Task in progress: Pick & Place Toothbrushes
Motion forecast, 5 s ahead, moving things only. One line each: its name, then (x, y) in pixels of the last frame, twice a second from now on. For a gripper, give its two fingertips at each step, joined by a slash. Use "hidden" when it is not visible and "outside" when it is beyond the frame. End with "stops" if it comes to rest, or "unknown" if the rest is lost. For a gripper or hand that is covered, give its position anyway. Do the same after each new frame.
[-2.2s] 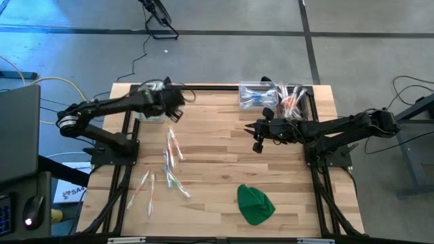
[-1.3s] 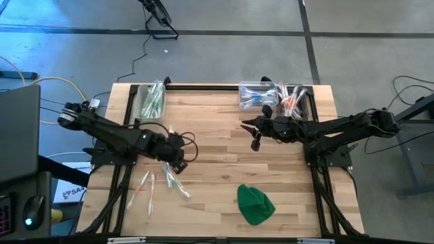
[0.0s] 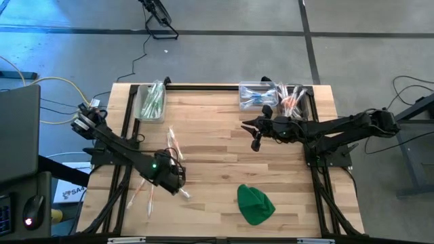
wrapped orange toothbrush: (176, 144) (176, 144) (176, 144) (176, 144) (176, 144) (176, 144) (176, 144) (176, 144) (176, 144) (178, 143) (187, 139)
wrapped orange toothbrush: (171, 150) (171, 150) (171, 150) (172, 150) (172, 150) (172, 150) (172, 150) (172, 150) (172, 150) (175, 149) (185, 146)
robot's left gripper: (164, 170)/(173, 171) (166, 165)/(174, 166) (165, 167)/(173, 168) (166, 167)/(174, 170) (165, 169)/(173, 171) (166, 169)/(174, 171) (166, 169)/(174, 171) (168, 169)/(176, 171) (170, 168)/(177, 170) (173, 168)/(175, 169) (176, 162)/(176, 162)

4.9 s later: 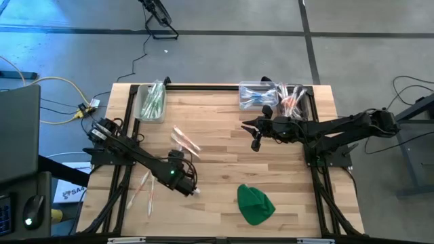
wrapped blue toothbrush: hidden (177, 150) (182, 133) (192, 127) (211, 131) (224, 132) (229, 126) (230, 125) (230, 127) stops
robot's left gripper: (178, 164)/(178, 164) (177, 149)/(177, 149) (180, 135)/(180, 135) (189, 135)/(189, 135) (207, 146)/(207, 146) (222, 134)/(222, 134) (228, 126)/(228, 126) (229, 126)/(229, 126) (229, 128)/(229, 128) stops
robot's right gripper: (241, 126)/(242, 123) (241, 126)/(242, 123) (240, 124)/(242, 121) (238, 133)/(238, 130) (237, 140)/(237, 137) (232, 146)/(232, 143) (237, 139)/(237, 136) (237, 138)/(237, 135) (237, 136)/(238, 131) (234, 142)/(235, 131) (234, 147)/(234, 136)

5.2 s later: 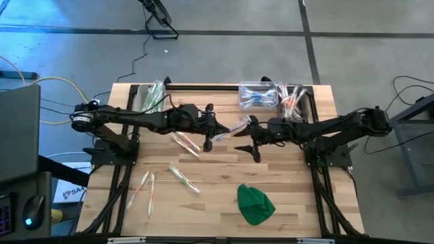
wrapped blue toothbrush: (231, 130) (231, 131) (231, 131) (232, 131) (233, 131) (233, 132) (241, 127) (245, 125) (248, 123) stops
robot's left gripper: (230, 131)/(230, 131) (230, 131)/(230, 131) (229, 132)/(229, 132) (229, 132)/(229, 132) (229, 133)/(229, 133) (229, 129)/(229, 132) (226, 119)/(227, 124) (221, 122)/(221, 123) (220, 122)/(221, 123) (220, 122)/(221, 123) (209, 124)/(209, 125)
robot's right gripper: (234, 147)/(234, 136) (232, 143)/(232, 132) (232, 141)/(231, 128) (232, 134)/(232, 130) (232, 132)/(232, 131) (232, 132)/(232, 132) (235, 128)/(235, 127) (244, 123)/(244, 122) stops

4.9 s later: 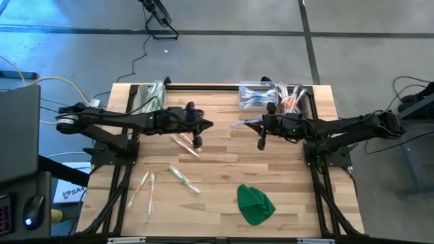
wrapped blue toothbrush: (250, 122) (254, 111) (256, 102) (256, 99) stops
robot's left gripper: (214, 123)/(214, 124) (190, 124)/(190, 125) (184, 128)/(184, 129) (184, 128)/(184, 129) (184, 129)/(184, 130) (184, 129)/(184, 130) (184, 129)/(184, 130) (184, 129)/(184, 130) (184, 129)/(184, 130) (184, 129)/(184, 130) (184, 134)/(184, 134)
robot's right gripper: (245, 122)/(245, 122) (250, 115)/(250, 114) (257, 97)/(257, 96) (253, 94)/(254, 94) (256, 95)/(261, 93) (260, 93)/(267, 89) (267, 84)/(274, 81) (245, 104)/(248, 100) (239, 118)/(240, 115) stops

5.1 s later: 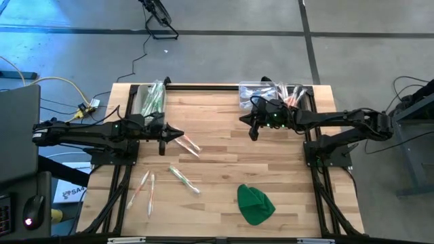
robot's left gripper: (184, 133)/(184, 134) (186, 136)/(186, 136) (185, 145)/(185, 145) (181, 150)/(181, 150) (180, 167)/(180, 167) (183, 177)/(183, 177) (190, 178)/(190, 178) (190, 178)/(190, 178) (188, 175)/(187, 182) (188, 179)/(187, 185) (188, 180)/(187, 186)

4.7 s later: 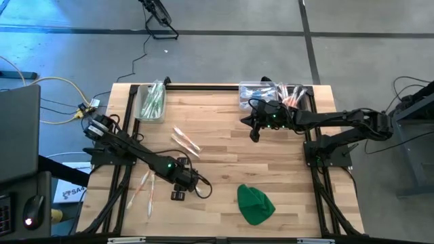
wrapped green toothbrush: (184, 180) (184, 180) (185, 180) (185, 180) (186, 180) (180, 169) (172, 148) (158, 109) (150, 97) (148, 97) (148, 100)
robot's left gripper: (187, 179)/(186, 186) (188, 180)/(187, 186) (187, 180)/(187, 186) (187, 182)/(187, 184) (188, 183)/(187, 184) (187, 173)/(187, 173) (173, 149)/(173, 149) (160, 105)/(161, 106) (142, 92)/(143, 92) (141, 94)/(141, 94) (140, 96)/(143, 96)

